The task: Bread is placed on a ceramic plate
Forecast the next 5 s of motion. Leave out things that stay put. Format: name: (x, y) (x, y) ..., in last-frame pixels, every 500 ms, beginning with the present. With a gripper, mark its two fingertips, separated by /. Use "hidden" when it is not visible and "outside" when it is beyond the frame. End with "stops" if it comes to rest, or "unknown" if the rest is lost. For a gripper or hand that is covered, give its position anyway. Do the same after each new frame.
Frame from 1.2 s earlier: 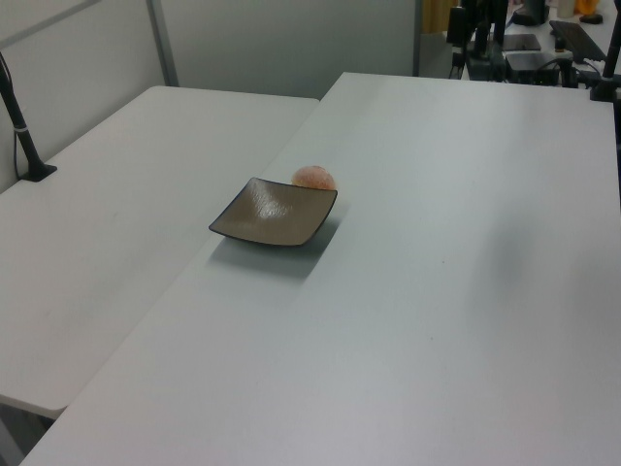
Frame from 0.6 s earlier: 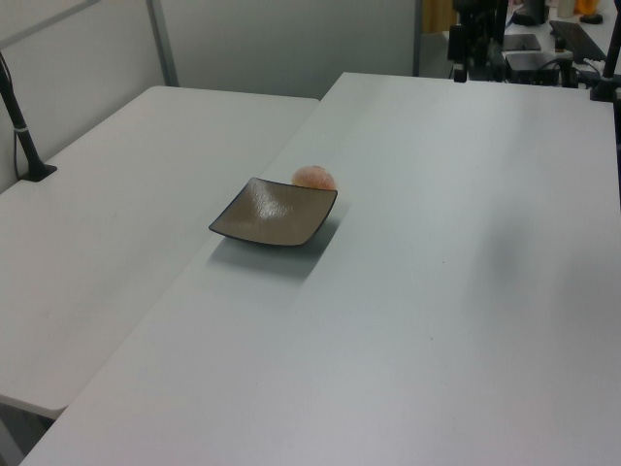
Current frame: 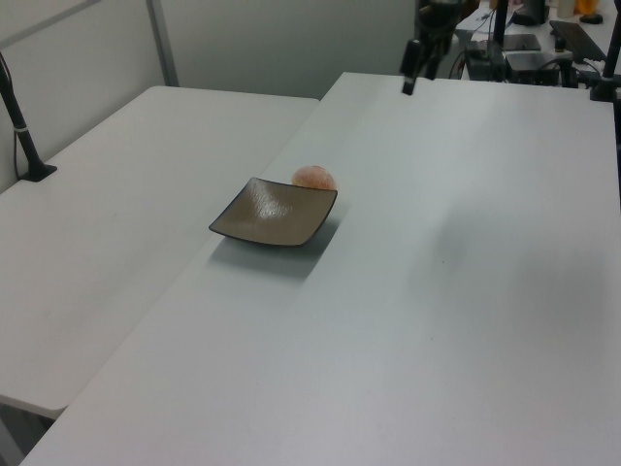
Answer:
oval bread roll: (314, 182) (314, 182) (314, 182) (314, 182) (313, 182) (312, 183) (310, 177) (299, 158) (278, 155) (273, 186) (281, 209)
gripper: (428, 80)/(408, 94) (380, 107)/(356, 121) (355, 138)/(330, 152) (344, 155)/(318, 167) (335, 162)/(309, 175) (321, 173)/(308, 180) (318, 174)/(310, 177) (307, 139)/(299, 142) (281, 148)/(273, 151) (279, 177)/(269, 183) (288, 190)/(269, 204)

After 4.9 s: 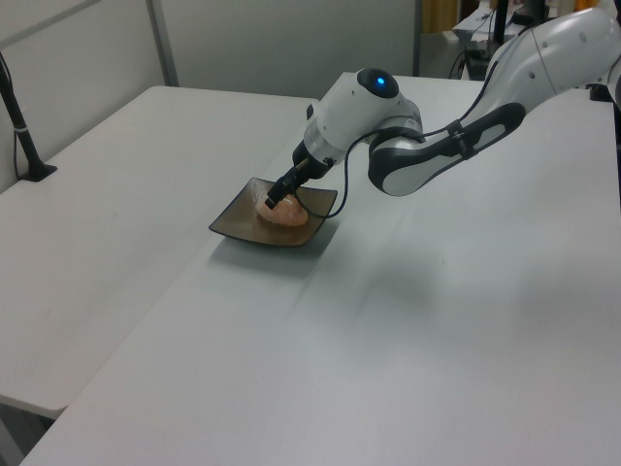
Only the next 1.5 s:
gripper: (288, 190)/(269, 204) (289, 161)/(264, 177) (324, 126)/(298, 143) (397, 126)/(379, 150)

